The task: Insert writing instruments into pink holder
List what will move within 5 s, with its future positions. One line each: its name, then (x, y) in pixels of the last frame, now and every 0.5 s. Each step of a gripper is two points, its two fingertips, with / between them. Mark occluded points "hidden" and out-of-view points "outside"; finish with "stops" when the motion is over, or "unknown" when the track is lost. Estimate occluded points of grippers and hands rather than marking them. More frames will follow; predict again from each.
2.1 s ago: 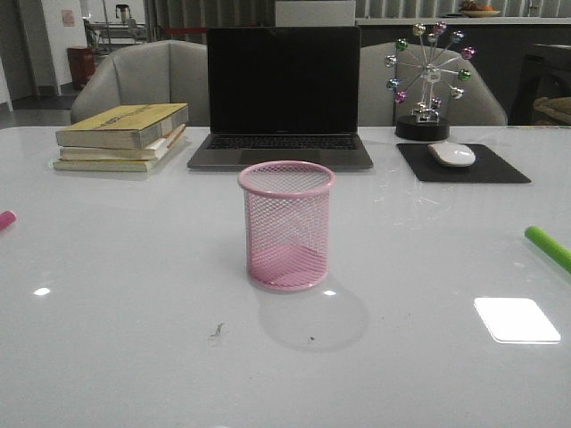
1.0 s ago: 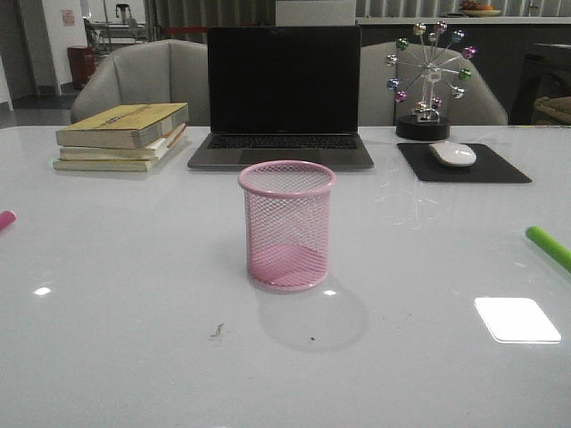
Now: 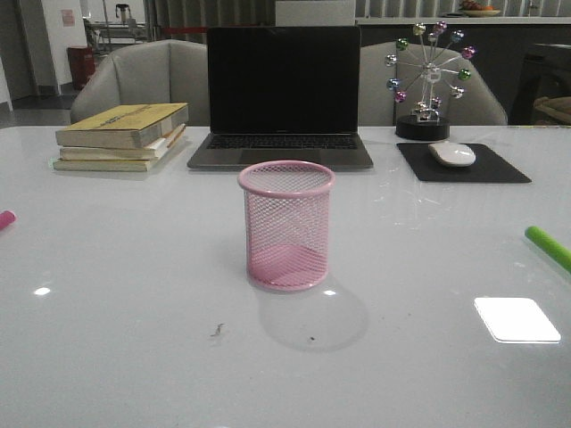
green marker pen: (557, 252) (557, 252) (557, 252) (557, 253) (557, 255) (535, 226) (413, 101) (353, 149) (294, 196) (281, 207) (281, 207)
robot's right gripper: outside outside (558, 242)/outside (520, 251)/(568, 250) (531, 258)/(565, 257) (532, 242)/(559, 241) (378, 32)/(404, 32) (266, 50)/(294, 49) (259, 113)/(300, 108) outside outside

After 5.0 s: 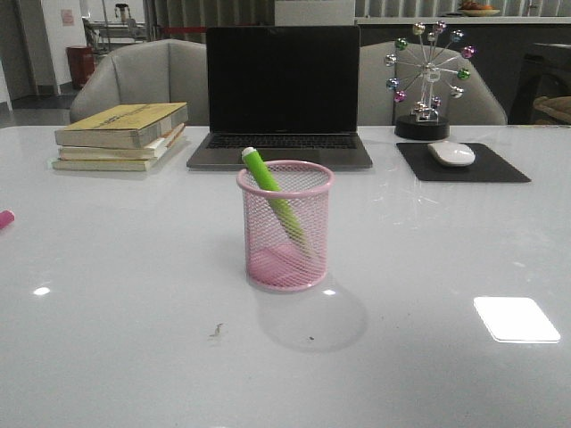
pink marker pen: (4, 220) (4, 220) (4, 220) (4, 220) hidden hidden hidden (216, 48) (290, 97) (294, 158) (290, 211)
robot's left gripper: outside outside outside/(18, 208) outside/(24, 231) outside/(6, 234) outside/(7, 178) (12, 24)/(34, 24) outside (307, 73)/(328, 76) (318, 94)/(354, 103) (318, 15)/(365, 18)

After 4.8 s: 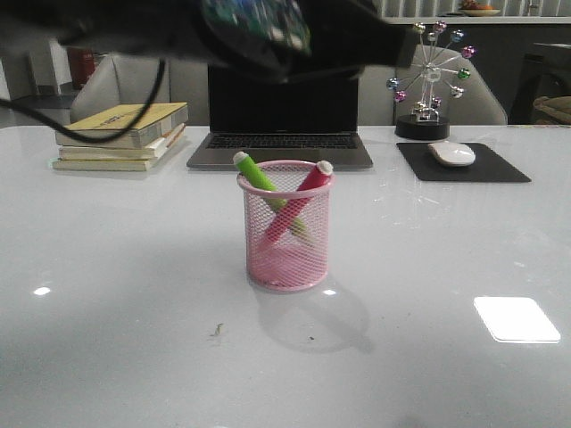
robot's left gripper: (342, 46)/(388, 52) outside outside outside outside outside outside outside outside stops

